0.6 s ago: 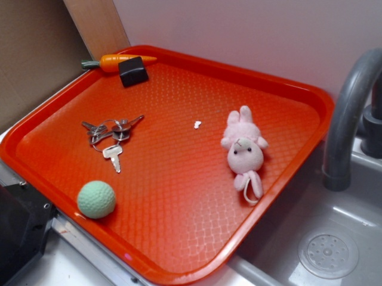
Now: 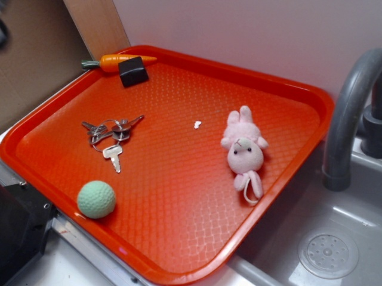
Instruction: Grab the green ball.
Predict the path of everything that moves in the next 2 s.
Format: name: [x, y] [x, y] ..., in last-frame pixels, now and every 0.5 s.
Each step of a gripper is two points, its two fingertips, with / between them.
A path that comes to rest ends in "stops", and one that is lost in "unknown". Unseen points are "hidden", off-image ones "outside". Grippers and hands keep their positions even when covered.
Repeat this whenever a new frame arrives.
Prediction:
green ball: [96, 200] [96, 200] [97, 200] [70, 140] [26, 39]
black robot gripper: outside [29, 136]/[73, 135] [67, 185]/[103, 181] [54, 146]/[89, 139] [6, 48]/[45, 39]

